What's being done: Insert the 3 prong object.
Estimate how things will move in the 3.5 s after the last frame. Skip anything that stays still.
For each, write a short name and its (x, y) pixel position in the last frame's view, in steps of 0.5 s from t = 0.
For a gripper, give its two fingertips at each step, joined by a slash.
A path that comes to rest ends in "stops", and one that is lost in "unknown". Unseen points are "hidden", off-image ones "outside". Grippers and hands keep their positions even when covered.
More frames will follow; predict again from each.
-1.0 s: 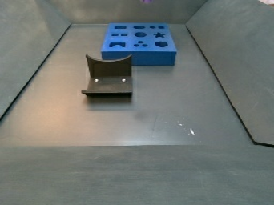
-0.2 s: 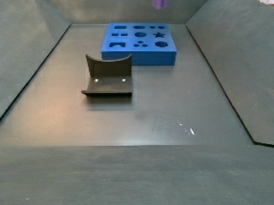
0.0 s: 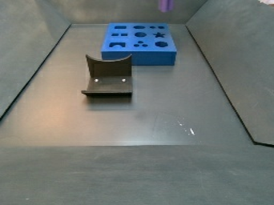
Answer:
purple three-prong object: (166, 5) (171, 11) (165, 16) (154, 19) (143, 20) (138, 21) (140, 22) (142, 25)
robot gripper: outside outside outside outside (146, 7)/(132, 4) (147, 7)/(133, 4) (148, 10)/(133, 8) (149, 19)/(135, 16)

